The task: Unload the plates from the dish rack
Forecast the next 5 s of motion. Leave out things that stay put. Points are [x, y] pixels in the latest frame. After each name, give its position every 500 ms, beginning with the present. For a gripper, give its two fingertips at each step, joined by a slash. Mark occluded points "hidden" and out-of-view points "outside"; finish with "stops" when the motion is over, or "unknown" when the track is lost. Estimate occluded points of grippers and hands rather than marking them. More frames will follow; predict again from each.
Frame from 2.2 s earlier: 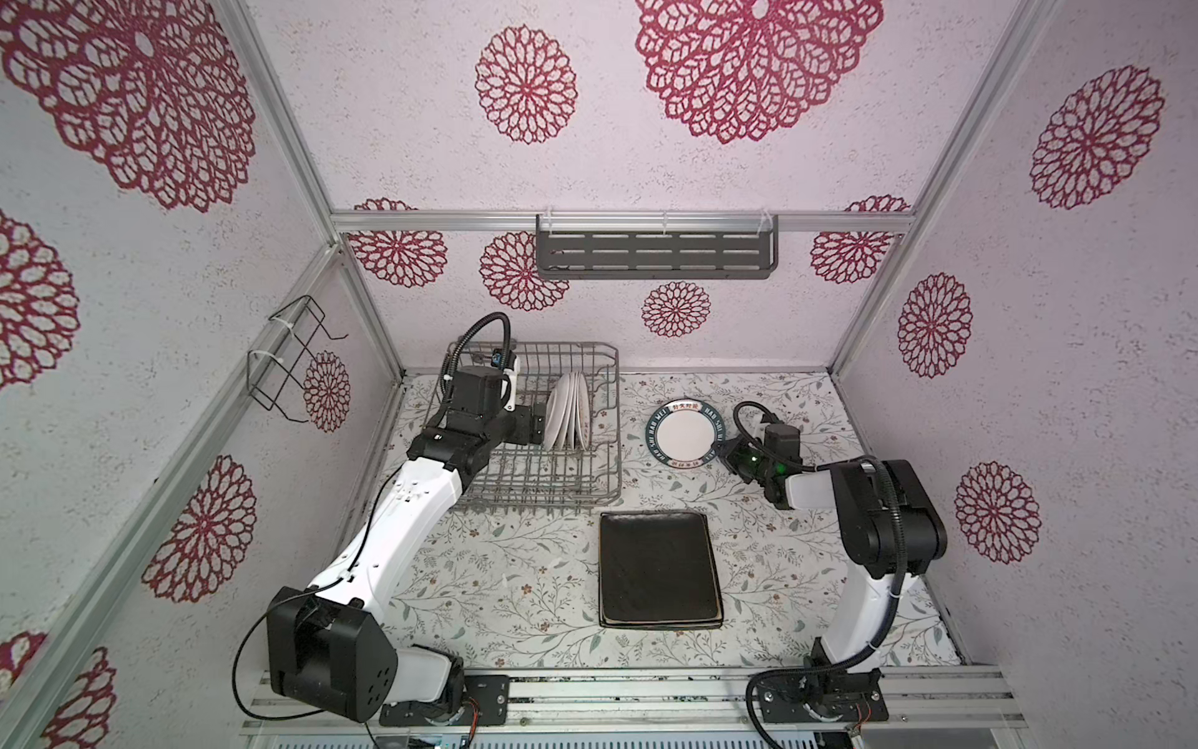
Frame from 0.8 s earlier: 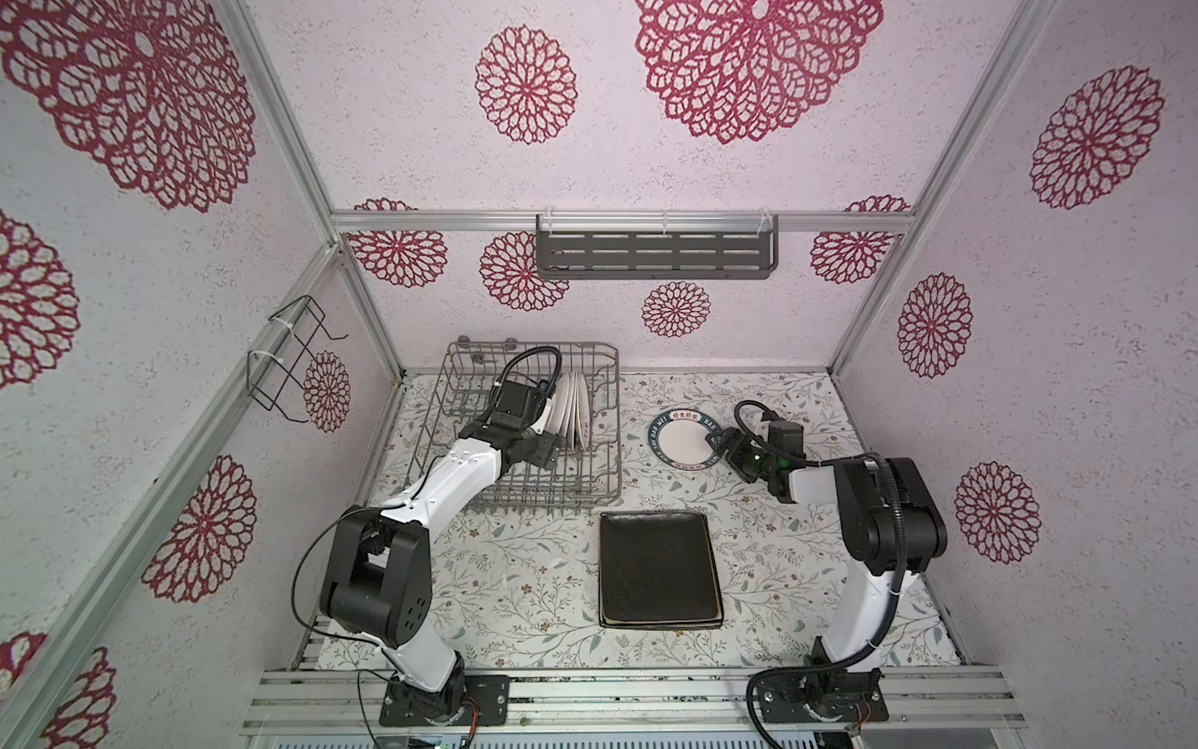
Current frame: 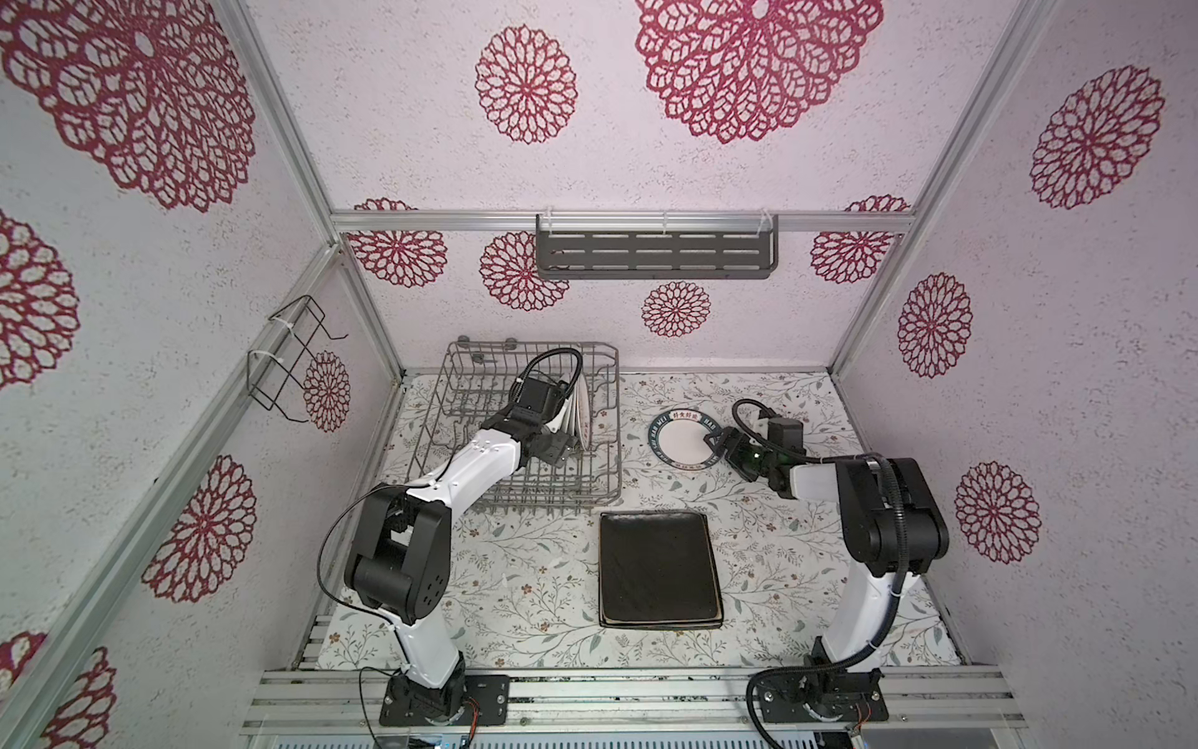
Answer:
robot's left gripper: [529, 428]/[563, 446] [539, 426]/[572, 445] [536, 419]/[570, 437] [523, 416]/[558, 433] [515, 414]/[551, 429] [505, 403]/[544, 414] [504, 398]/[544, 409] [494, 389]/[536, 396] [503, 356]/[542, 361] [528, 344]/[550, 349] [532, 357]/[550, 361]
robot's right gripper: [707, 437]/[727, 456] [706, 433]/[727, 452] [706, 432]/[727, 450] [705, 433]/[726, 452] [704, 433]/[725, 452] [704, 435]/[725, 453] [703, 434]/[725, 453] [701, 433]/[724, 446] [700, 418]/[724, 427] stops

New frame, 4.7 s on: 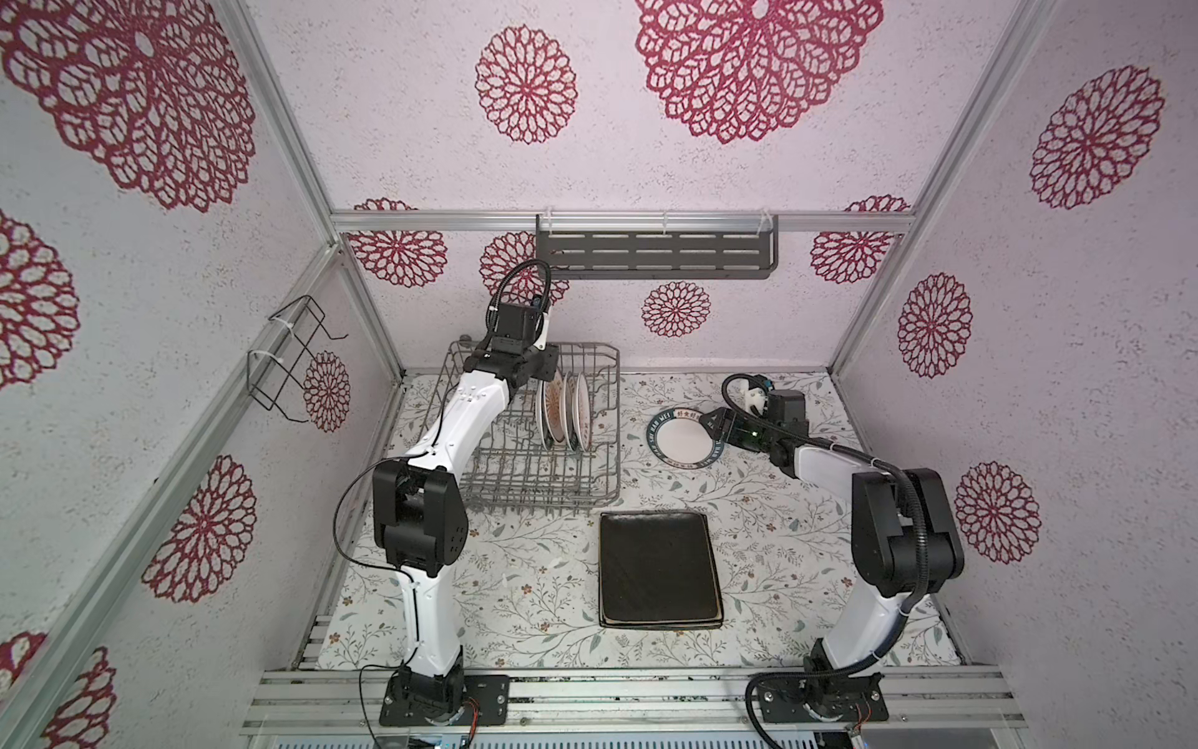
robot's left gripper: [532, 350]/[551, 355] [536, 351]/[548, 354] [544, 361]/[553, 362] [546, 368]/[552, 369] [549, 371]/[553, 371] [551, 378]/[555, 379] [552, 392]/[558, 392] [534, 367]/[560, 370] [523, 365]/[544, 368] [526, 376]/[547, 380] [525, 384]/[544, 386]

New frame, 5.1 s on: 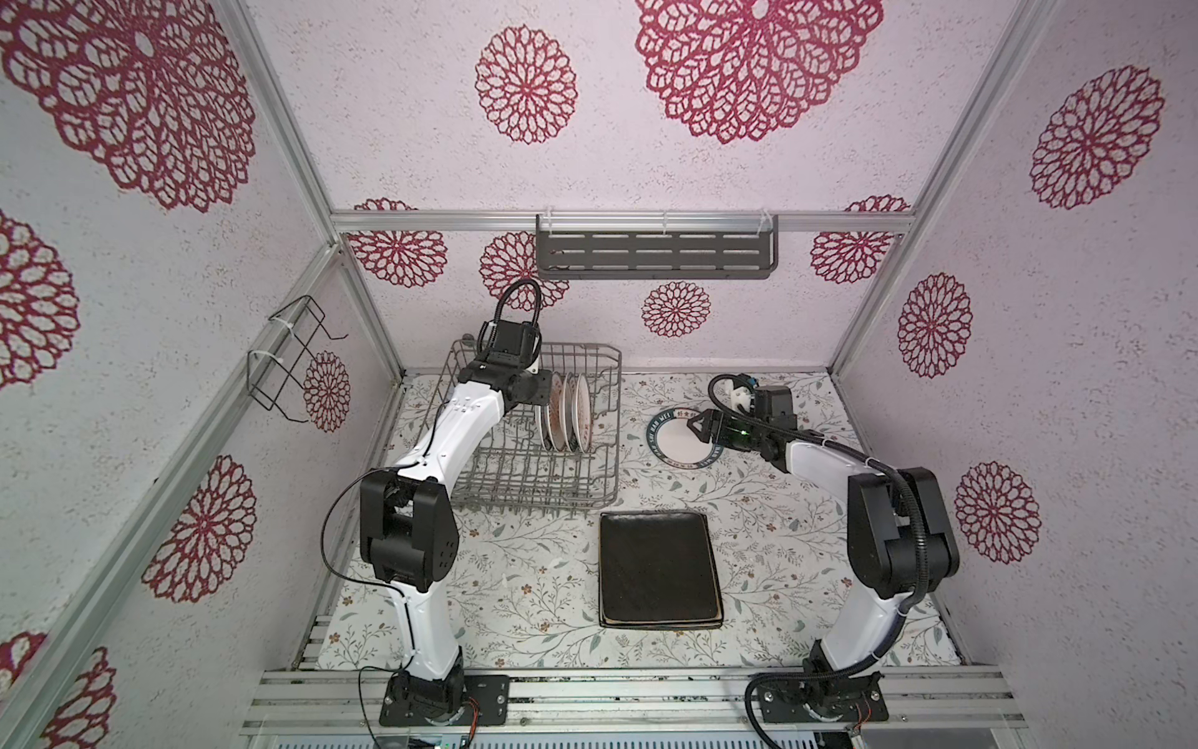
white plate with green rim: [545, 412] [545, 412] [545, 412] [545, 412] [549, 412] [558, 411] [567, 409] [571, 403] [572, 395] [569, 379] [589, 381]
robot's left gripper: [525, 385]/[544, 387] [529, 397]/[546, 399] [533, 396]/[542, 398] [533, 395]/[539, 396] [536, 392]/[540, 393] [534, 392]/[536, 392] [537, 391]/[538, 391] [533, 373]/[534, 373] [530, 358]/[531, 358] [535, 342]/[538, 343] [557, 366]/[559, 366]
robot's right gripper: [689, 422]/[713, 429] [689, 421]/[714, 427] [689, 421]/[714, 427] [689, 422]/[714, 428] [689, 425]/[714, 430] [687, 430]/[713, 434] [688, 431]/[713, 435] [687, 432]/[712, 435] [687, 432]/[712, 435] [699, 423]/[724, 424] [713, 415]/[740, 416]

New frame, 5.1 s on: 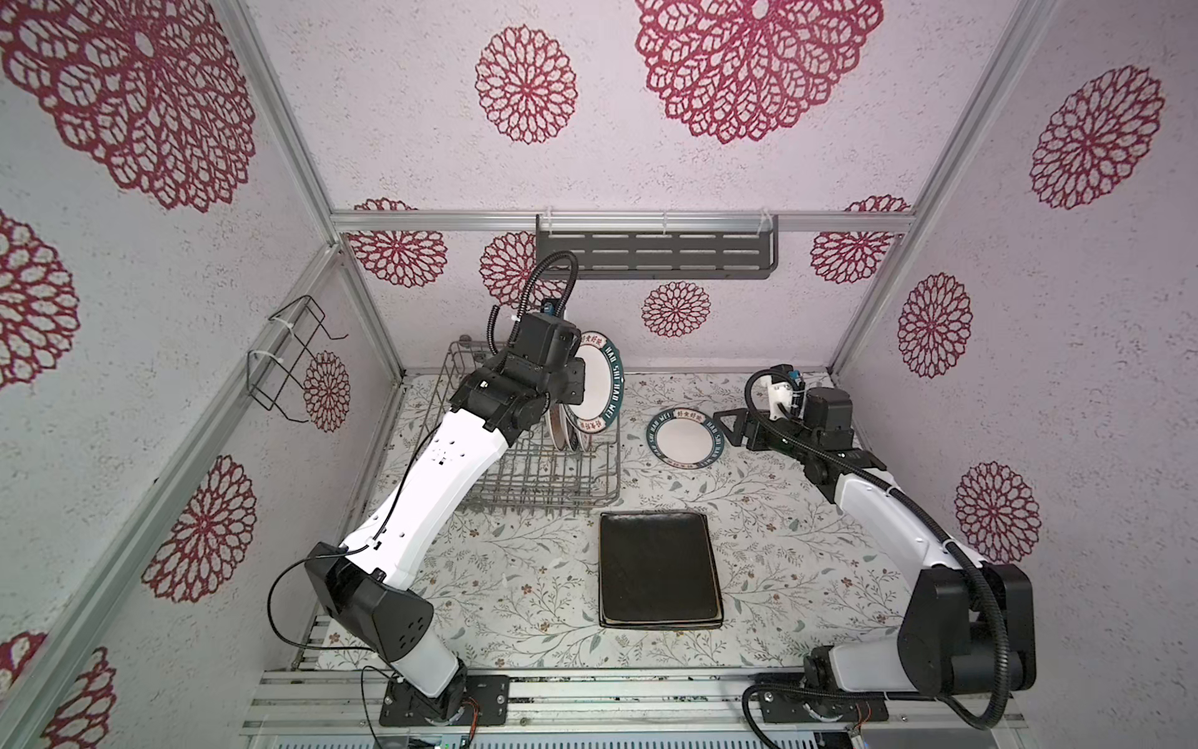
white plate with green rim: [592, 382] [625, 391] [646, 398] [660, 406] [673, 412] [681, 413] [683, 415] [681, 422] [678, 428] stops
robot's left gripper: [562, 369]/[564, 369] [591, 379]/[592, 379] [614, 387]/[616, 386] [628, 398]/[630, 398] [642, 402]/[644, 402] [650, 402]/[651, 402] [655, 405]/[656, 405] [656, 409]/[657, 409] [654, 418]/[657, 417] [651, 419]/[658, 418] [643, 429]/[656, 426]
robot's right gripper: [715, 416]/[742, 416] [738, 418]/[766, 422] [751, 425]/[780, 433] [753, 432]/[782, 442] [753, 437]/[782, 448] [758, 443]/[787, 456] [759, 447]/[789, 460] stops

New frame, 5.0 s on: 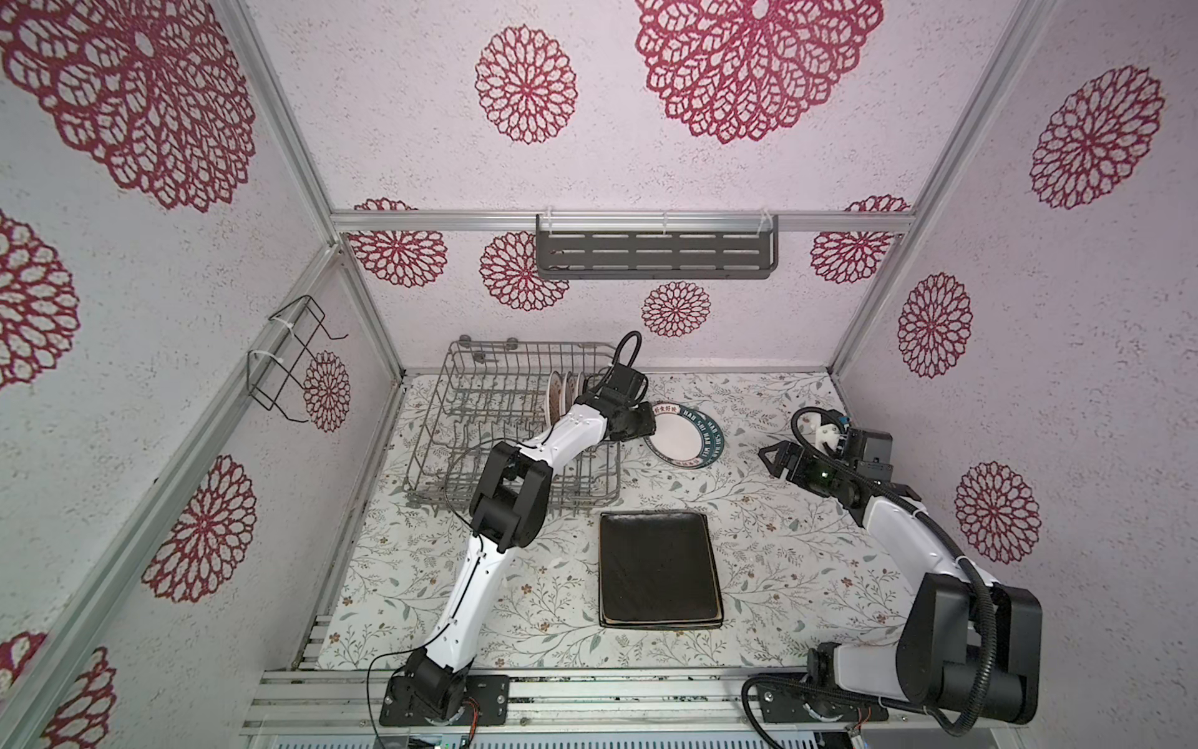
robot's left gripper: [643, 429]/[656, 426] [642, 432]/[657, 428] [643, 425]/[658, 422] [624, 387]/[648, 385] [573, 384]/[606, 386] [533, 395]/[565, 395] [528, 406]/[558, 404] [532, 410]/[552, 408] [542, 408]/[545, 407] [541, 408]/[544, 408] [542, 395]/[543, 395]
robot's right gripper: [761, 453]/[792, 467] [760, 453]/[791, 468] [761, 450]/[792, 463] [722, 444]/[761, 440] [655, 452]/[696, 425] [635, 454]/[671, 426] [633, 456]/[668, 428] [627, 452]/[662, 425] [627, 452]/[661, 424] [630, 451]/[664, 423] [642, 461]/[677, 434]

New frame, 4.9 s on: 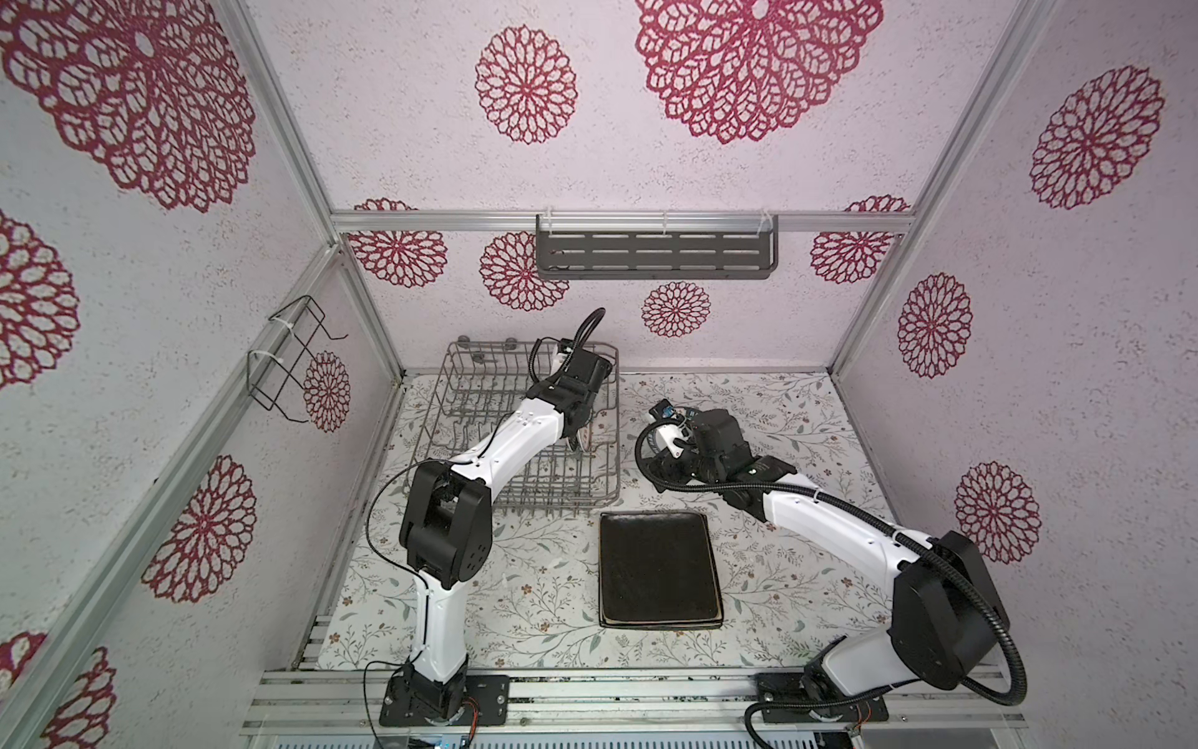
white plate with orange pattern: [571, 408] [600, 404] [628, 399] [657, 395] [679, 409] [685, 416] [684, 424] [685, 431] stops
robot's left gripper: [543, 394]/[544, 395] [533, 371]/[535, 371] [555, 343]/[558, 343] [627, 394]/[629, 394] [654, 408]/[655, 408] [659, 415]/[660, 414] [658, 426]/[659, 425] [652, 433]/[665, 427] [645, 442]/[678, 428] [645, 434]/[682, 424] [566, 337]/[613, 331]
robot's right gripper: [640, 463]/[674, 435] [648, 463]/[683, 437] [726, 423]/[774, 413] [771, 425]/[814, 435] [777, 429]/[820, 442] [779, 435]/[820, 449] [779, 435]/[821, 449] [779, 437]/[821, 451] [779, 437]/[821, 451] [771, 438]/[808, 450] [659, 432]/[695, 413]

